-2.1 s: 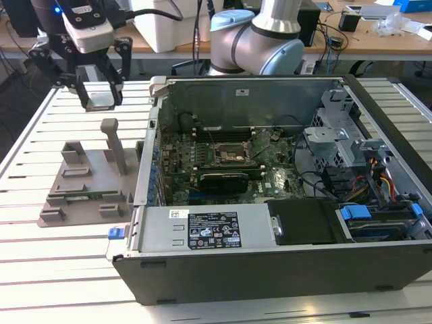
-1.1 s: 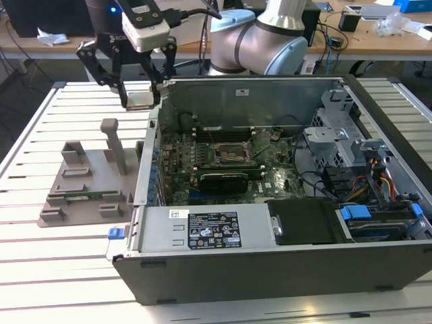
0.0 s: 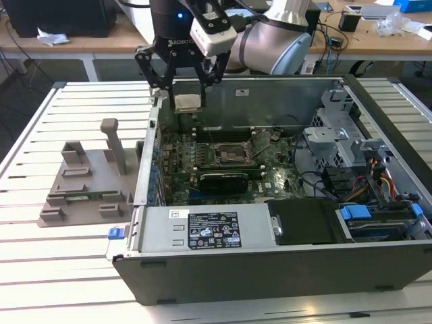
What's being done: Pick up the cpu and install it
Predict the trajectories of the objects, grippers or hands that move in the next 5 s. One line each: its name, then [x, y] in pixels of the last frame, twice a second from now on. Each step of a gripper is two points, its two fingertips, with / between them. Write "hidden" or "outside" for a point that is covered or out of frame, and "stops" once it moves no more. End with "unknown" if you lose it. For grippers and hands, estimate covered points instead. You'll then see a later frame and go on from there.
square silver CPU: [188, 103] [201, 102] [214, 102] [227, 102] [237, 102] [238, 107] [239, 113] [239, 118] [239, 124] [239, 128] [238, 133]
gripper: [200, 106]/[174, 108] [211, 106]/[185, 108] [224, 105]/[198, 107] [242, 104]/[217, 106] [250, 107]/[225, 108] [250, 113]/[227, 114] [250, 117]/[227, 118] [249, 122]/[227, 124] [249, 126]/[226, 128] [248, 131]/[226, 133] [248, 135]/[226, 137]

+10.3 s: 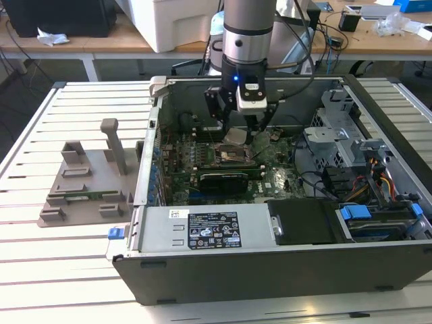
gripper: [246, 143]/[227, 137] [246, 143]/[227, 136] [245, 144]/[227, 136] [245, 144]/[227, 135] [244, 145]/[228, 135] [243, 145]/[228, 134] [243, 145]/[228, 134] [242, 146]/[229, 134] stops

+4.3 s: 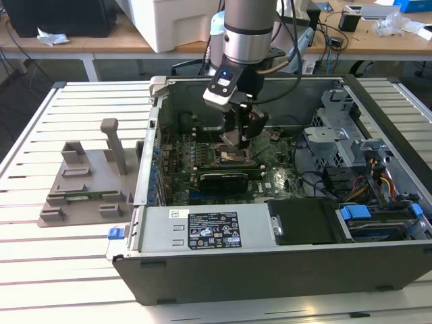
square silver CPU: [234, 138] [233, 138] [233, 138] [233, 138] [233, 139] [233, 140] [232, 140] [232, 141] [232, 143] [232, 145] [232, 148]
gripper: [241, 147]/[230, 135] [240, 148]/[230, 135] [239, 148]/[231, 135] [238, 148]/[231, 135] [237, 148]/[231, 135] [236, 149]/[232, 135] [236, 148]/[232, 135] [235, 150]/[231, 137] [234, 152]/[231, 139] [234, 155]/[231, 142] [233, 158]/[231, 145]

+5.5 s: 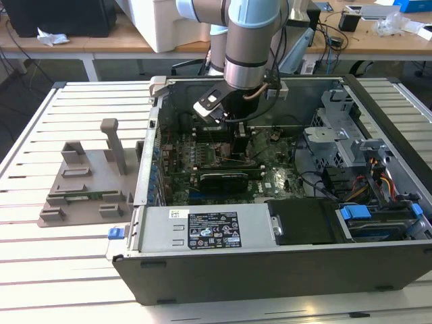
gripper: [233, 159]/[230, 147] [233, 160]/[230, 148] [233, 161]/[230, 148] [233, 161]/[230, 148] [233, 162]/[230, 147] [233, 159]/[230, 145] [233, 153]/[231, 143] [231, 150]/[231, 149] [231, 150]/[231, 150] [230, 152]/[230, 152] [234, 151]/[234, 151]

